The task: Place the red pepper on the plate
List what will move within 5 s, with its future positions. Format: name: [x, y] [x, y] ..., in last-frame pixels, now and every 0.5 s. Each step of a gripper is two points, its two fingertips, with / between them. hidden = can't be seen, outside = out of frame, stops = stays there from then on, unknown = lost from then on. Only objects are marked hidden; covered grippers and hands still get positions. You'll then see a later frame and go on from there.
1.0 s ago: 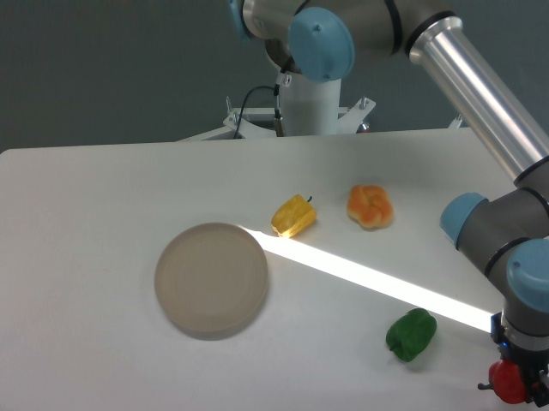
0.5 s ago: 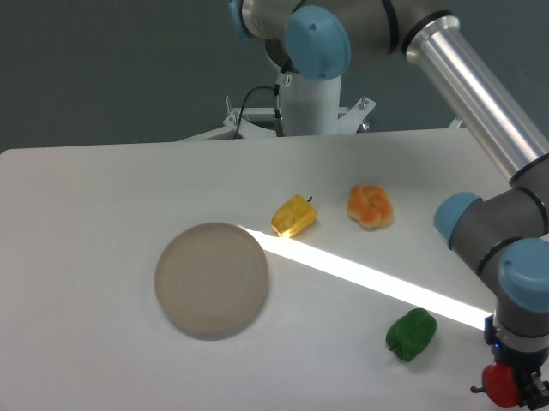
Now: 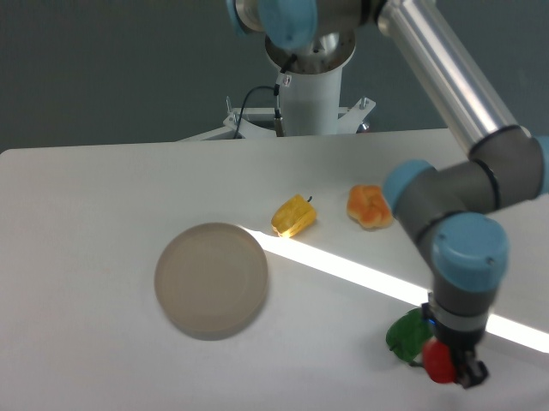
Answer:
red bell pepper: [444, 361] [349, 297] [264, 272] [228, 279] [219, 281] [210, 284] stops
gripper: [463, 374]/[450, 348] [358, 305]/[348, 282] [271, 282]/[263, 260] [237, 290]/[228, 270] [224, 294]/[213, 275] [217, 293]/[207, 274] [216, 296]/[207, 276] [218, 297]/[209, 277] [219, 298]/[209, 274] [227, 304]/[210, 266] [250, 310]/[230, 271]

